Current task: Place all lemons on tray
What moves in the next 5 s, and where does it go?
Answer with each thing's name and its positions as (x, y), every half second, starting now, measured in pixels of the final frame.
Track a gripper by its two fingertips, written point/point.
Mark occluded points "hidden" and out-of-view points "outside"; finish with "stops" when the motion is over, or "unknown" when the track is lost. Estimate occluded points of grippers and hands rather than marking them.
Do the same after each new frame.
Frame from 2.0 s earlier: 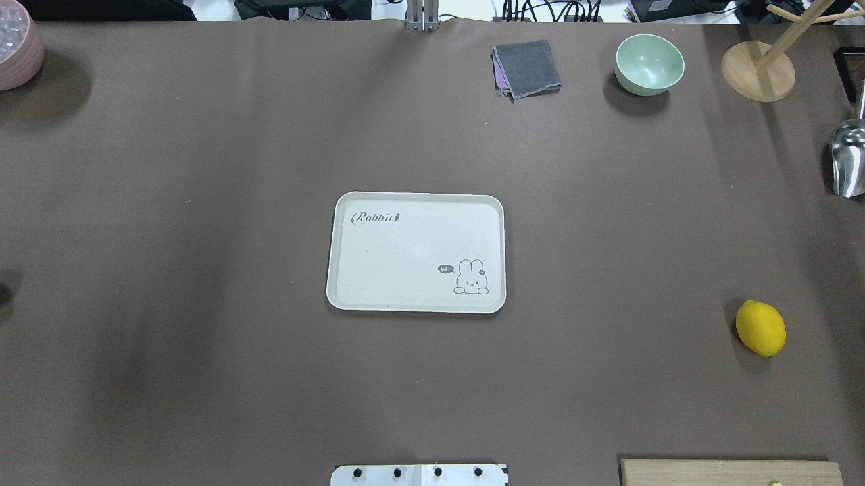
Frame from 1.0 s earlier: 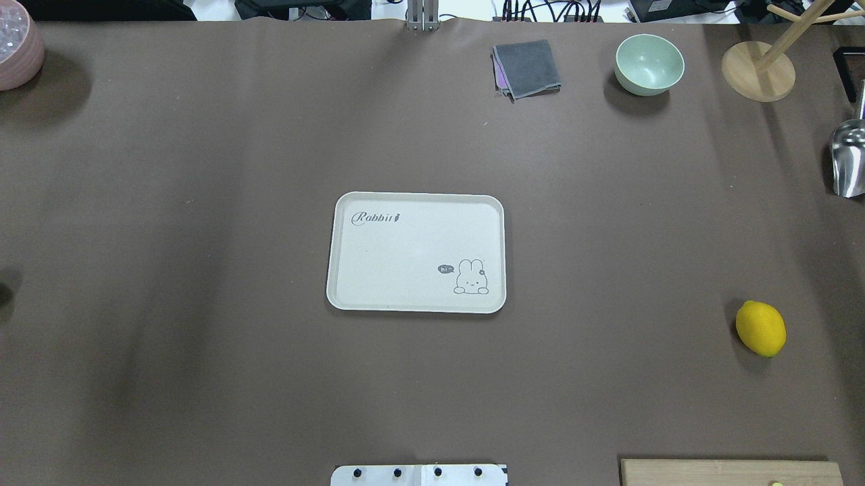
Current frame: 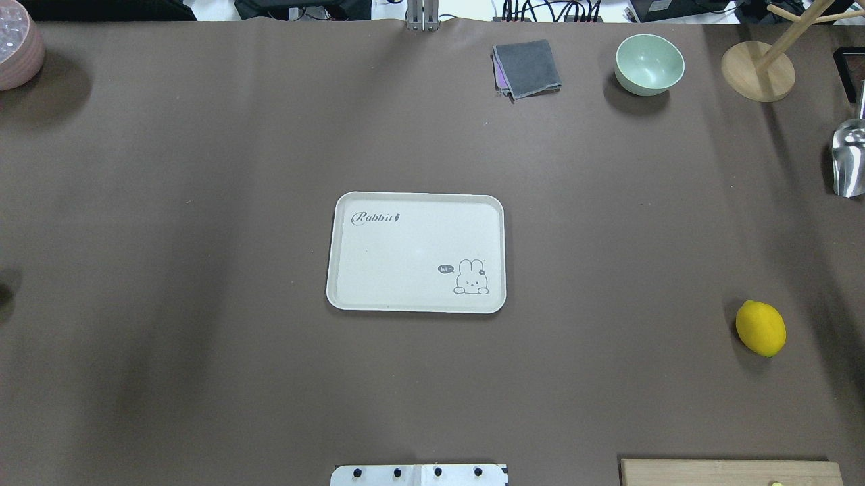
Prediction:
yellow lemon: (761, 328) (761, 328) (761, 328) (761, 328) (761, 328) (761, 328) (761, 328) (753, 323) (711, 297) (645, 265) (581, 238)
green lime: hidden hidden hidden hidden hidden hidden (3, 285) (20, 249) (46, 182) (94, 161) (154, 169)
robot's left gripper: outside outside outside outside outside outside outside (3, 259)/(28, 254) (28, 180)/(56, 176) (66, 130)/(95, 126) (114, 141)/(143, 136)
robot's right gripper: outside (811, 228)/(863, 234) (763, 256)/(813, 258) (740, 286)/(789, 285) (739, 310)/(788, 307) (742, 328)/(790, 323) (741, 339)/(782, 335) (738, 338)/(770, 334) (695, 311)/(726, 305) (619, 273)/(648, 263) (551, 232)/(579, 221)

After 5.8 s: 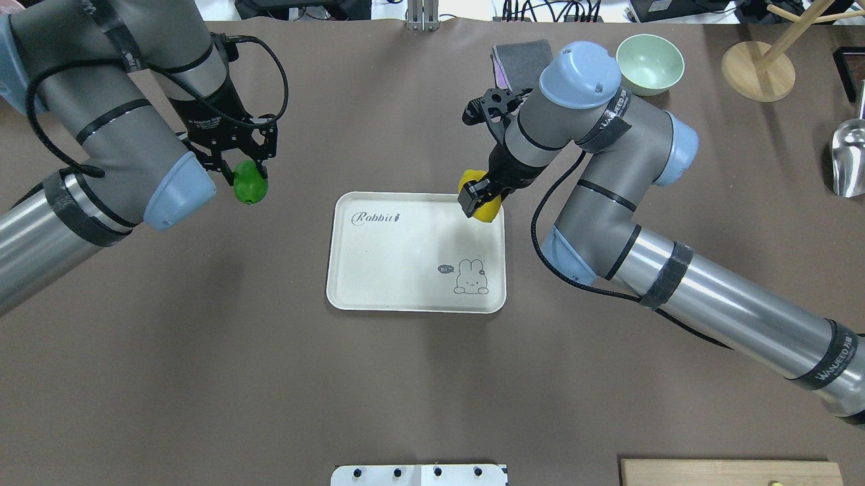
yellow lemon: (480, 196) (478, 207) (478, 213) stops
green lime: (250, 182) (275, 184) (323, 208) (344, 221) (354, 233) (364, 244) stops
robot's left gripper: (232, 181)/(260, 175) (269, 185)/(297, 179) (314, 206)/(341, 199) (335, 224)/(360, 217) (346, 235)/(370, 228) (340, 238)/(383, 226) (260, 205)/(313, 195) (126, 190)/(182, 187) outside/(31, 207) outside outside
robot's right gripper: (471, 211)/(497, 199) (471, 226)/(496, 213) (475, 236)/(507, 218) (485, 201)/(523, 183) (556, 165)/(597, 149) (648, 182)/(691, 169) (748, 184)/(796, 178) (840, 178)/outside outside outside outside

